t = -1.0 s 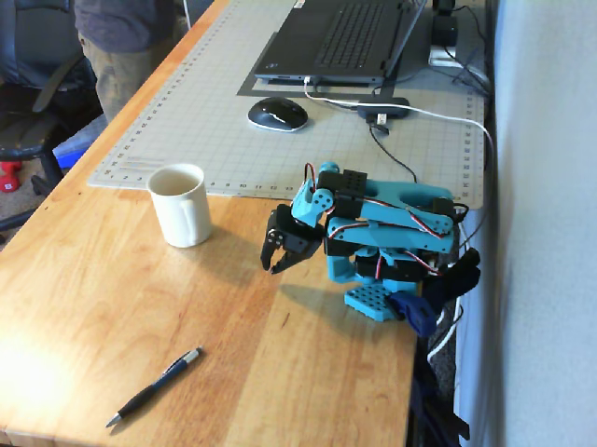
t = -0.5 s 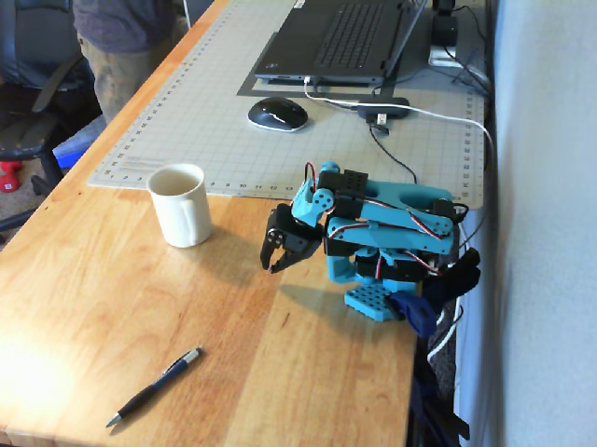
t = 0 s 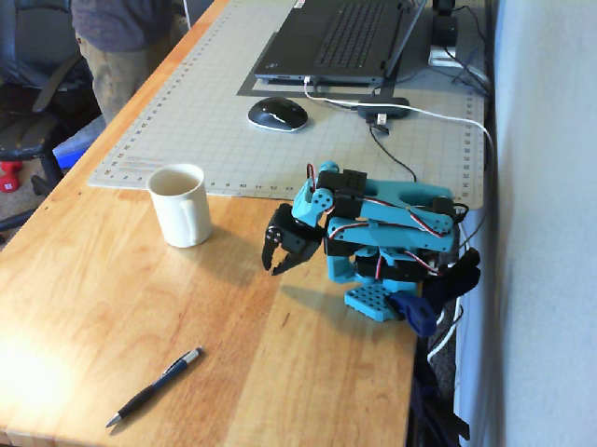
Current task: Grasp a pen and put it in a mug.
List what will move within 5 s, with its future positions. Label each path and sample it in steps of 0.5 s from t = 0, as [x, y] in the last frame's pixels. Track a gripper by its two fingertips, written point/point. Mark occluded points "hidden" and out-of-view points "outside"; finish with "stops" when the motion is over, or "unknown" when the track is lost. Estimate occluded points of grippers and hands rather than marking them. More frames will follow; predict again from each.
black and blue pen: [155, 387] [155, 387] [155, 387] [155, 387] [155, 387] [155, 387] [155, 387] [155, 386] [154, 383] [144, 340] [127, 284]
gripper: [270, 274]/[269, 273] [256, 261]/[242, 252] [211, 279]/[193, 261] [177, 319]/[166, 298] [161, 360]/[150, 339] [169, 383]/[156, 363] [174, 386]/[160, 366] [173, 386]/[168, 377] [171, 380]/[167, 375] [169, 341]/[167, 336] [125, 292]/[124, 286]

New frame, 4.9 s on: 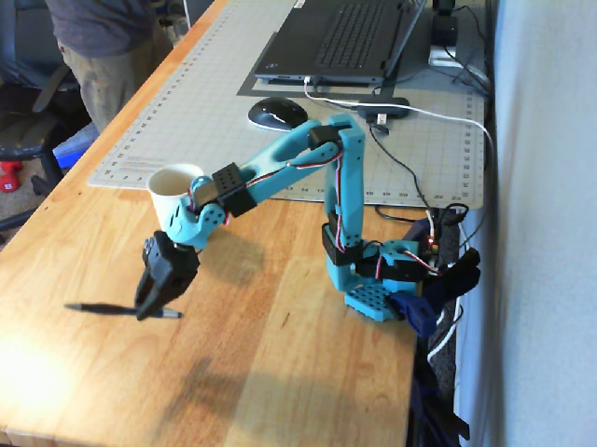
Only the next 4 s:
black and blue pen: [123, 310] [138, 211] [153, 112] [158, 137] [167, 177] [171, 189] stops
gripper: [138, 319]/[136, 313] [117, 192]/[119, 186] [153, 121]/[157, 116] [160, 156]/[165, 152] [160, 161]/[175, 145] [159, 134]/[166, 126] [186, 164]/[185, 158] [229, 207]/[229, 207] [255, 243]/[255, 243]

